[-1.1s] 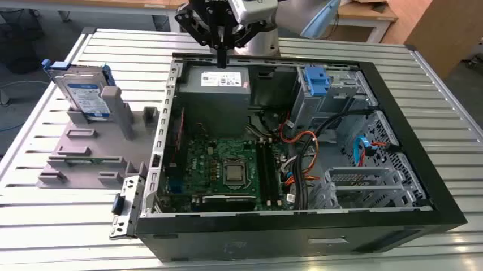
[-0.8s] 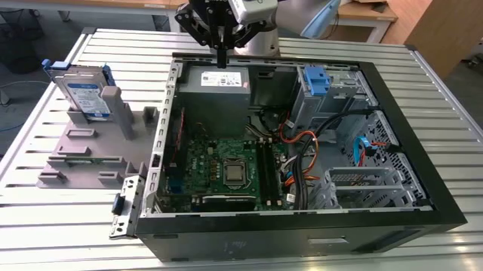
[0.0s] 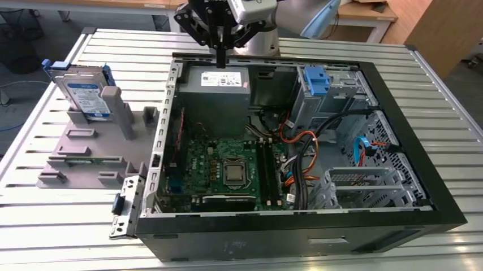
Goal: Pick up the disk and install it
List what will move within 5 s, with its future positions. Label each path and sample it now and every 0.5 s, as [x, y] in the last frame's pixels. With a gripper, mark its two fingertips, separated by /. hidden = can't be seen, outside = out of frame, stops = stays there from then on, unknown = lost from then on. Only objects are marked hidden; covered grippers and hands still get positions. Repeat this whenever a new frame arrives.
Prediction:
black robot gripper: [219, 67]/[223, 67] [218, 67]/[222, 67] [217, 67]/[221, 67] [216, 67]/[220, 67] [215, 67]/[219, 67] [214, 67]/[218, 67] [213, 67]/[217, 67] [212, 67]/[216, 67] stops

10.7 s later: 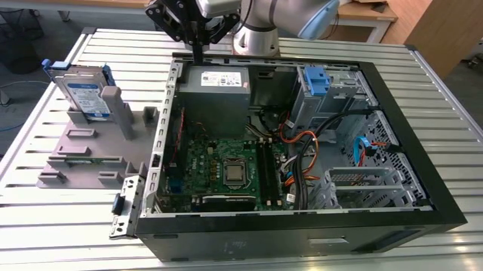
black robot gripper: [196, 64]/[201, 64] [191, 64]/[195, 64] [190, 64]/[194, 64] [187, 64]/[192, 64] [184, 64]/[189, 64] [181, 64]/[186, 64] [178, 64]/[183, 64] [174, 64]/[178, 64] [165, 64]/[170, 64] [157, 64]/[162, 64] [148, 64]/[153, 64]

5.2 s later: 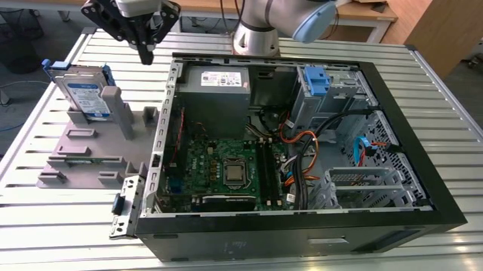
black robot gripper: [145, 64]/[149, 64] [136, 64]/[141, 64] [128, 63]/[133, 63] [121, 63]/[126, 63] [114, 63]/[118, 63] [106, 63]/[111, 63] [100, 63]/[104, 63] [91, 63]/[96, 63] [85, 63]/[90, 63] [80, 64]/[85, 63] [76, 64]/[80, 63]

